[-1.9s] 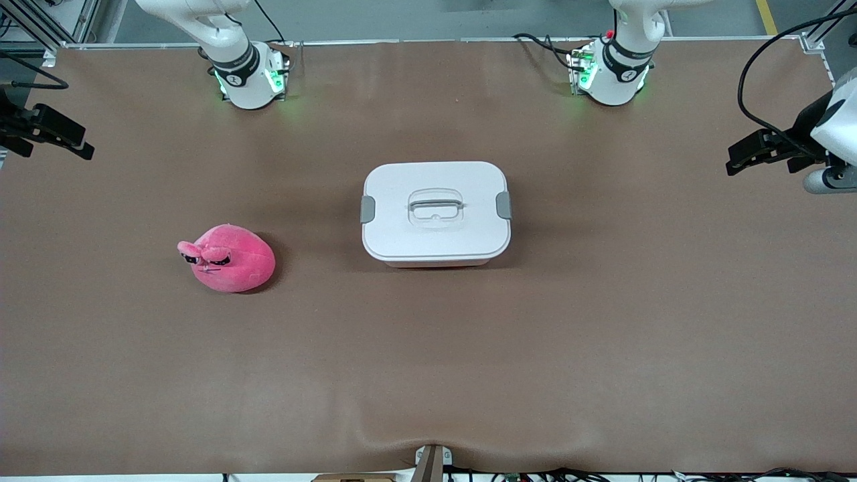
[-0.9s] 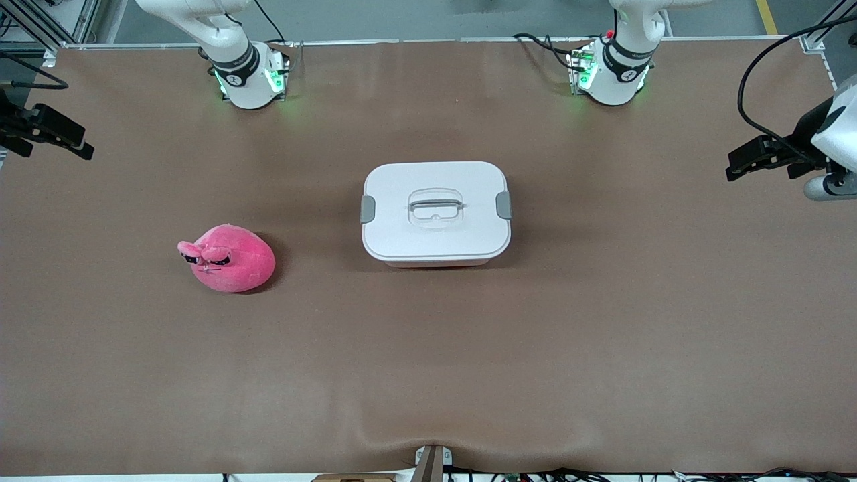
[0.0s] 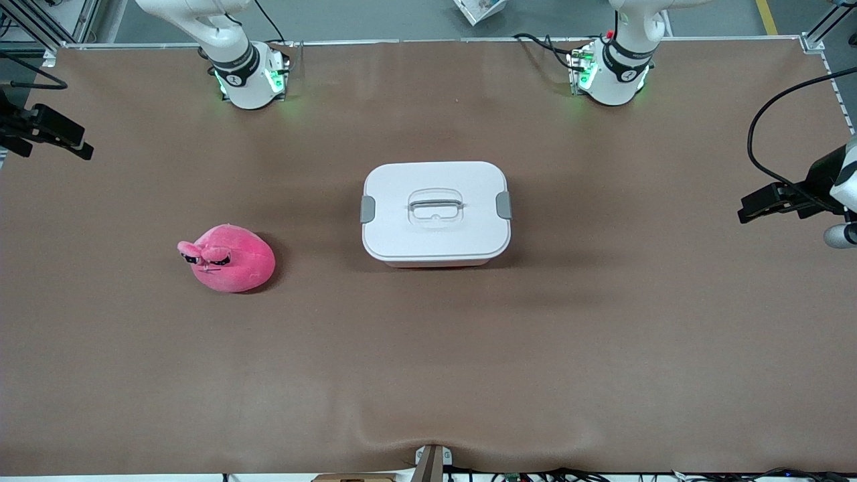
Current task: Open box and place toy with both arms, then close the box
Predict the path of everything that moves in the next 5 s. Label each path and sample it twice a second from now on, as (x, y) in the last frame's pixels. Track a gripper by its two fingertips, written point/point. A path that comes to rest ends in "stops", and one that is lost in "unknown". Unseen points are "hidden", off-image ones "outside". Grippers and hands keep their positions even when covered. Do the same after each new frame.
robot's left gripper: (743, 219)/(797, 214) (731, 237)/(782, 230) (723, 243)/(770, 228) (700, 246)/(742, 223) (664, 244)/(700, 215) (621, 245)/(654, 212) (575, 242)/(601, 204) (533, 239)/(549, 197) (502, 236)/(513, 193) (469, 232)/(475, 192) (455, 232)/(458, 193)
robot's right gripper: (32, 152)/(89, 154) (32, 152)/(89, 154) (31, 152)/(88, 154) (14, 150)/(70, 155) (10, 149)/(66, 155) (10, 147)/(66, 153) (12, 147)/(67, 152) (14, 147)/(69, 152) (22, 148)/(75, 152) (72, 166)/(121, 167) (107, 188)/(155, 188)

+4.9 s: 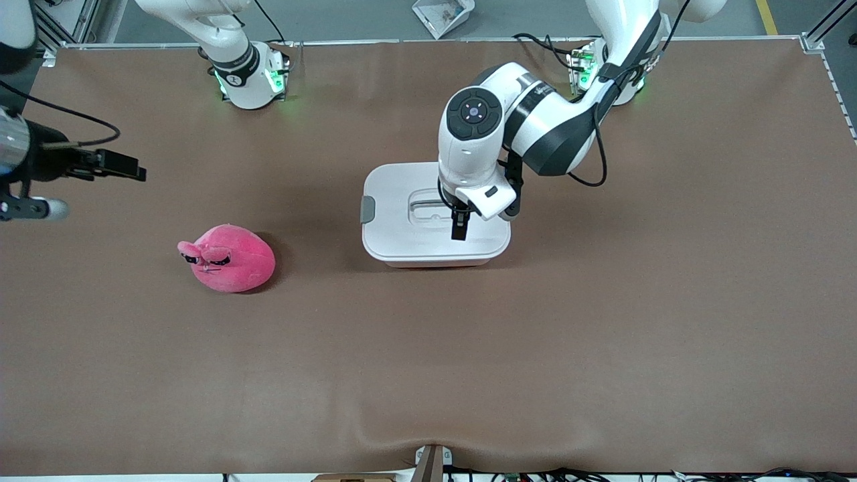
white box lid with handle: (437, 212) (437, 212) (437, 212) (437, 212) (437, 212) (437, 214) (437, 216) (437, 215) (442, 216) (458, 220) (481, 224)
pink plush toy: (230, 258) (230, 258) (230, 258) (230, 258) (230, 258) (230, 258) (230, 258) (231, 258) (234, 260) (243, 267) (256, 276)
robot's left gripper: (458, 232)/(461, 193) (445, 231)/(446, 192) (436, 230)/(436, 193) (434, 229)/(434, 196) (435, 222)/(435, 208) (435, 219)/(435, 213) (435, 216)/(435, 213) (435, 211)/(435, 208) (436, 210)/(436, 207) (446, 211)/(446, 208) (478, 221)/(477, 218)
robot's right gripper: (96, 175)/(144, 175) (140, 228)/(187, 226) (178, 254)/(225, 245) (208, 288)/(250, 271) (185, 265)/(227, 250) (189, 258)/(230, 244) (197, 258)/(236, 244) (206, 258)/(244, 244) (213, 251)/(240, 241) (224, 250)/(231, 248) (241, 263)/(247, 260)

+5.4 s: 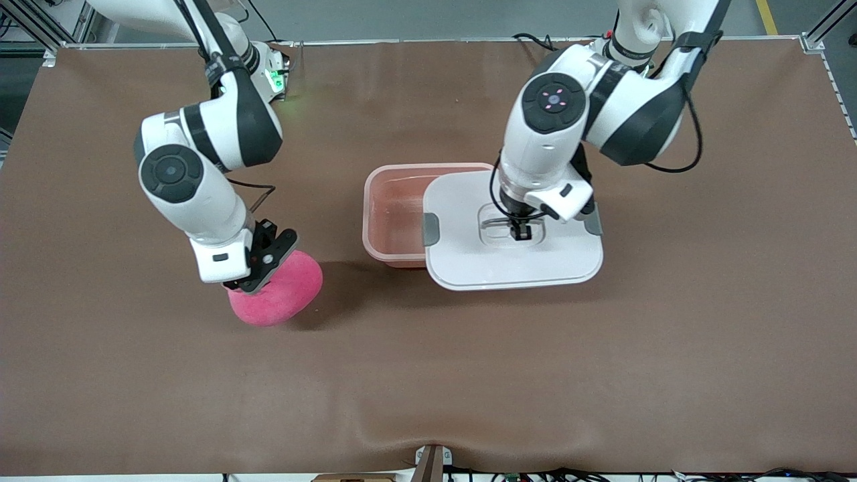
white box lid with handle: (513, 229) (561, 235) (607, 241) (627, 244) (630, 244) (633, 244) (633, 244) (633, 244) (623, 241) (611, 237) (580, 227)
pink plush toy: (274, 288) (298, 276) (328, 250) (347, 226) (361, 212) (375, 198) (414, 203) (450, 215) stops
robot's left gripper: (511, 226)/(511, 223) (560, 233)/(560, 230) (612, 239)/(612, 235) (640, 244)/(640, 241) (639, 243)/(638, 239) (639, 243)/(638, 239) (638, 243)/(638, 239) (638, 243)/(638, 239) (637, 242)/(637, 238) (618, 237)/(618, 233) (586, 226)/(586, 223)
robot's right gripper: (259, 269)/(263, 263) (290, 260)/(292, 254) (325, 227)/(324, 222) (353, 192)/(350, 187) (368, 181)/(364, 176) (386, 165)/(383, 161) (400, 171)/(380, 150) (366, 191)/(348, 157) (260, 256)/(270, 212) (140, 265)/(179, 223) (48, 235)/(106, 207)

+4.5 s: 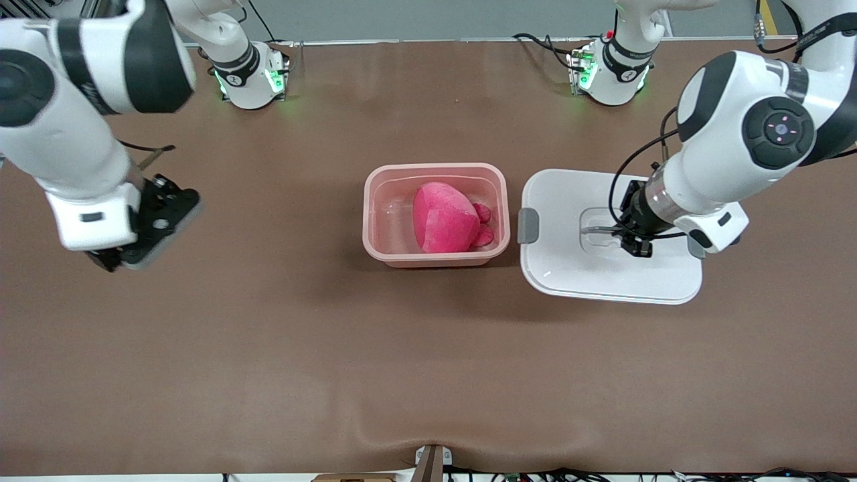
white box lid with handle: (611, 237) (578, 226) (546, 220) (517, 216) (494, 211) (472, 207) (455, 207) (441, 208) (435, 209) stops
robot's left gripper: (616, 236)/(616, 232) (583, 226)/(583, 222) (550, 220)/(550, 217) (519, 214)/(519, 211) (495, 211)/(494, 208) (473, 207)/(472, 203) (452, 204)/(451, 201) (438, 205)/(438, 202) stops
robot's right gripper: (133, 263)/(174, 222) (45, 233)/(104, 206) (41, 203)/(99, 197) (40, 182)/(96, 181) (47, 187)/(103, 188) (40, 187)/(97, 189) stops

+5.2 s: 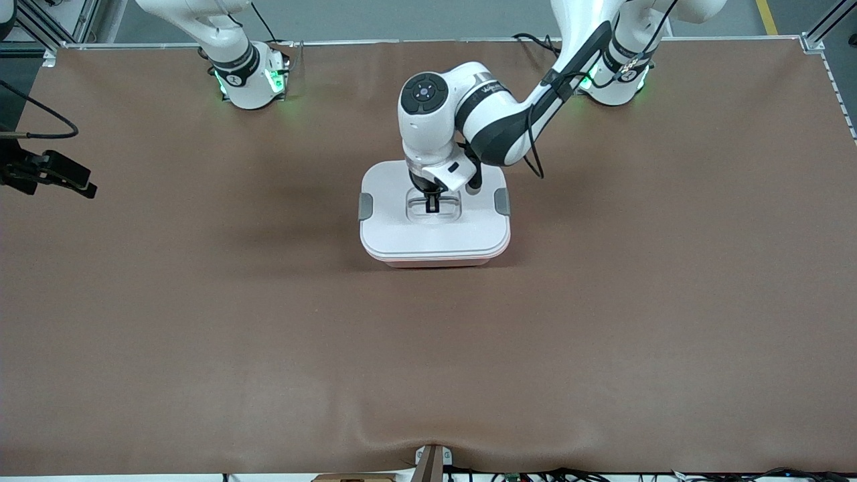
robot's left gripper: (432, 205)/(432, 202) (432, 205)/(432, 202) (433, 206)/(433, 203) (434, 206)/(434, 203) (434, 207)/(434, 204) (435, 208)/(435, 205) (435, 210)/(435, 207) (435, 210)/(435, 208) (438, 228)/(436, 202) (461, 238)/(459, 201) (500, 250)/(499, 209)

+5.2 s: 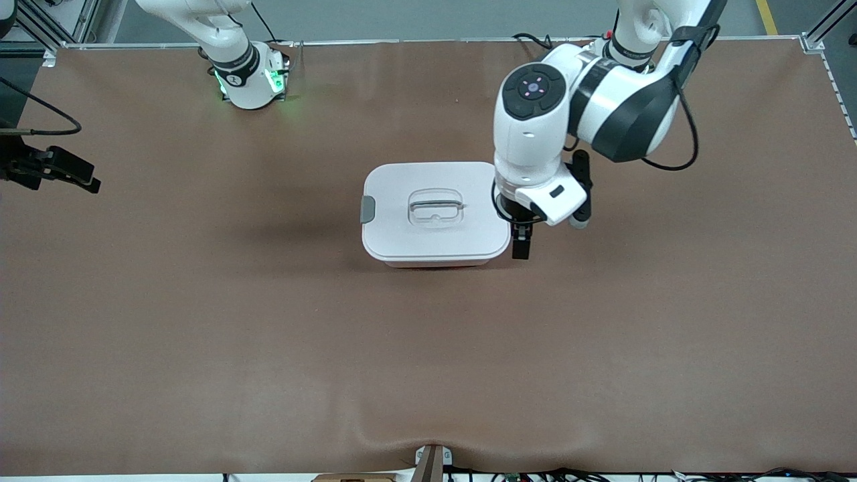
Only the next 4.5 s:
robot's left gripper: (519, 254)/(521, 212) (560, 267)/(567, 224) (633, 281)/(650, 238) (702, 278)/(738, 245) (742, 252)/(784, 229) (766, 209)/(819, 196) (747, 169)/(802, 160) (742, 165)/(797, 158) (740, 170)/(795, 166) (732, 170)/(788, 168)

